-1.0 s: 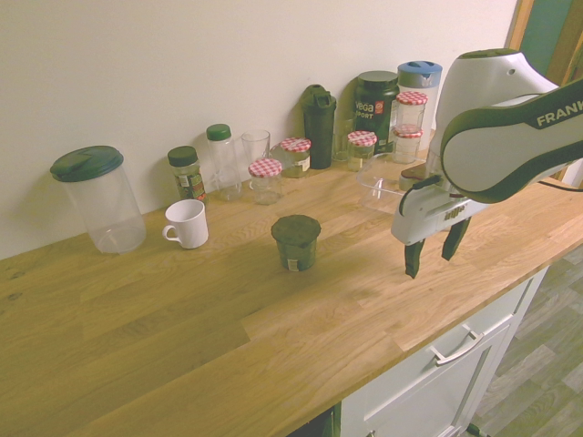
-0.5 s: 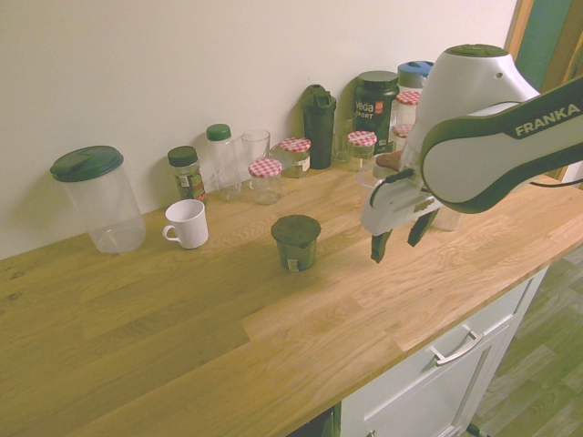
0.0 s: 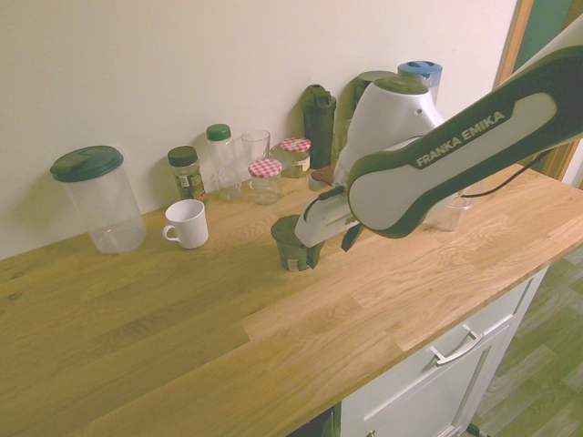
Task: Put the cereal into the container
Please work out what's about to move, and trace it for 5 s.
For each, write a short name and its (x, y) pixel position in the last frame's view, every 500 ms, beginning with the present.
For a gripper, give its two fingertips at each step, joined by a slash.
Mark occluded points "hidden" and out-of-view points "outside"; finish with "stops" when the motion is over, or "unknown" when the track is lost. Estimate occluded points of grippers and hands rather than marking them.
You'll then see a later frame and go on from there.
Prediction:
dark green cereal cup: (296, 242) (293, 243) (289, 242) (287, 242) (305, 223) (343, 183) (385, 153) (433, 151) (432, 184) (422, 183) (421, 183)
Franka robot gripper: (312, 268)/(345, 250) (287, 266)/(317, 242) (281, 265)/(308, 239) (278, 262)/(305, 238) (295, 242)/(322, 220) (331, 198)/(361, 180) (369, 164)/(401, 150) (416, 160)/(448, 149) (416, 192)/(447, 182) (406, 191)/(438, 182) (405, 188)/(438, 182)

